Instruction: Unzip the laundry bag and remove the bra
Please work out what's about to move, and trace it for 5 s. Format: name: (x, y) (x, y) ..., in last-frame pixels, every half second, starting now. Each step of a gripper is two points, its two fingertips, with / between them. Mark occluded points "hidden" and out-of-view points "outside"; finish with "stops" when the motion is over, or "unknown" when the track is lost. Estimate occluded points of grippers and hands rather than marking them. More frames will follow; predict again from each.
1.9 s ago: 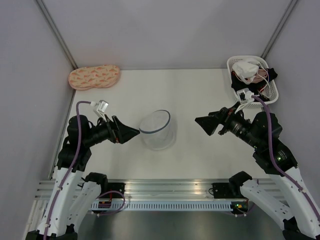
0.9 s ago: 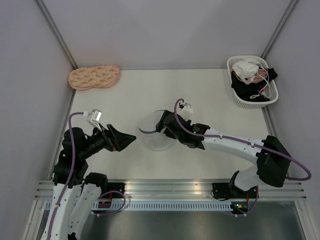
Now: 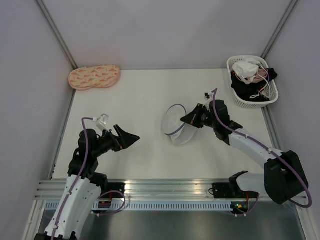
white mesh laundry bag: (179, 125) (167, 134) (168, 136) (169, 137) (167, 136) (163, 134) (147, 133) (149, 135) (151, 138) (152, 140) (153, 141)
robot's left gripper: (130, 139)/(138, 137) (141, 135)/(143, 132) (140, 135)/(145, 130) (149, 135)/(150, 125) (156, 132)/(156, 126) (155, 129)/(155, 129) (142, 125)/(142, 125) (147, 127)/(147, 127) (150, 129)/(150, 129) (151, 131)/(151, 131) (151, 134)/(151, 134)
robot's right gripper: (181, 120)/(181, 120) (173, 131)/(173, 131) (175, 128)/(175, 128) (175, 128)/(175, 128) (175, 128)/(175, 128) (176, 125)/(175, 130) (174, 119)/(186, 118) (156, 147)/(169, 142) (149, 151)/(158, 146) (147, 153)/(155, 149) (150, 145)/(151, 145)

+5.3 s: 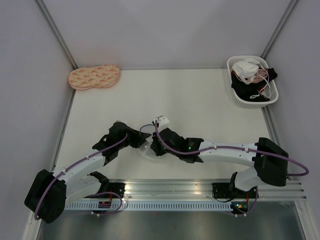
white mesh laundry bag: (154, 143) (154, 142) (159, 137) (163, 133) (161, 136) (161, 137) (160, 137) (158, 136) (164, 131) (164, 129) (162, 135)
robot's left gripper: (150, 135)/(150, 135) (148, 134)/(148, 134) (157, 128)/(160, 126) (138, 125)/(147, 122) (147, 152)/(153, 142) (150, 147)/(152, 142) (149, 139)/(151, 137) (156, 137)/(156, 137) (160, 132)/(165, 131) (141, 130)/(151, 125) (139, 152)/(145, 142)
robot's right gripper: (152, 146)/(152, 146) (163, 150)/(163, 150) (174, 150)/(174, 150) (170, 146)/(170, 146) (156, 148)/(156, 148) (153, 150)/(153, 150) (159, 154)/(159, 154) (182, 143)/(182, 143) (187, 134)/(187, 134) (180, 136)/(180, 136) (157, 152)/(157, 152)

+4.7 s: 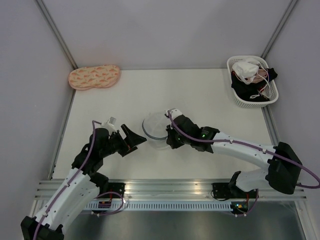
white mesh laundry bag: (158, 131) (165, 138) (166, 139) (163, 140) (164, 136) (166, 133) (162, 135) (164, 136) (165, 137) stops
robot's left gripper: (137, 147)/(146, 139) (142, 147)/(148, 137) (152, 142)/(153, 141) (151, 141)/(151, 141) (155, 137)/(155, 137) (152, 127)/(162, 124) (144, 145)/(152, 138) (152, 141)/(153, 140) (153, 141)/(153, 141) (152, 139)/(153, 138) (141, 139)/(148, 132)
robot's right gripper: (167, 142)/(167, 142) (152, 153)/(152, 153) (151, 153)/(151, 153) (156, 156)/(156, 156) (184, 146)/(184, 146) (187, 137)/(187, 137) (163, 150)/(163, 150) (155, 156)/(155, 156) (157, 156)/(157, 156) (168, 156)/(168, 156) (181, 151)/(182, 151)

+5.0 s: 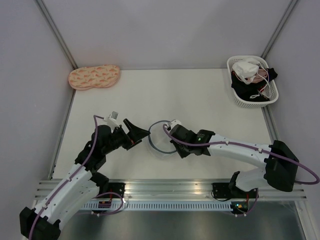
white mesh laundry bag: (163, 139) (164, 140) (165, 140) (167, 140) (171, 140) (177, 140) (187, 138) (193, 136) stops
robot's left gripper: (142, 139)/(149, 132) (138, 141)/(144, 136) (148, 140)/(152, 137) (153, 143)/(153, 143) (156, 142)/(156, 142) (155, 141)/(155, 141) (154, 137)/(154, 137) (159, 132)/(159, 132) (161, 134)/(161, 134) (178, 126)/(183, 126) (185, 140)/(187, 140)
robot's right gripper: (181, 151)/(181, 151) (177, 153)/(189, 144) (160, 141)/(172, 134) (155, 135)/(165, 131) (162, 136)/(168, 134) (180, 135)/(180, 135) (190, 136)/(190, 136) (213, 132)/(213, 132) (180, 131)/(192, 130) (205, 120)/(217, 124) (216, 124)/(227, 129)

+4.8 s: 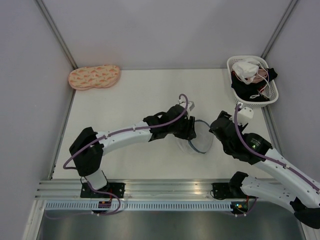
white mesh laundry bag: (194, 136) (192, 136) (189, 138) (188, 139) (182, 138) (180, 140) (179, 144) (177, 143) (175, 141) stops
robot's left gripper: (188, 134)/(195, 136) (178, 138)/(178, 138) (172, 134)/(183, 138) (172, 138)/(172, 138) (168, 146)/(168, 146) (170, 144)/(170, 144) (172, 143)/(172, 143) (169, 142)/(169, 142) (168, 141)/(168, 141) stops
robot's right gripper: (215, 123)/(227, 128) (208, 127)/(219, 130) (202, 129)/(213, 131) (201, 130)/(209, 131) (182, 141)/(191, 140) (177, 142)/(186, 141) (174, 145)/(185, 143) (172, 148)/(179, 147) (186, 140)/(187, 140) (171, 144)/(180, 142) (169, 146)/(173, 145)

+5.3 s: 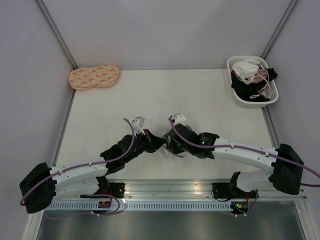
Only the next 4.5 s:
white mesh laundry bag: (175, 142) (174, 140) (175, 143) (175, 143) (175, 143) (178, 143) (184, 141) (178, 146) (176, 142) (172, 140)
beige bra: (172, 142) (169, 139) (166, 140) (165, 140) (165, 139) (167, 137) (173, 134) (170, 133) (168, 130) (166, 130)
robot's left gripper: (165, 139)/(165, 139) (161, 139)/(161, 139) (159, 142)/(159, 142) (159, 142)/(159, 142) (157, 141)/(157, 141) (152, 142)/(161, 141) stops
robot's right gripper: (171, 146)/(171, 146) (193, 136)/(193, 136) (196, 133)/(215, 136) (167, 139)/(182, 136) (165, 141)/(168, 141) (165, 142)/(165, 142) (174, 135)/(174, 135) (174, 129)/(174, 129) (172, 124)/(172, 124) (171, 127)/(171, 127)

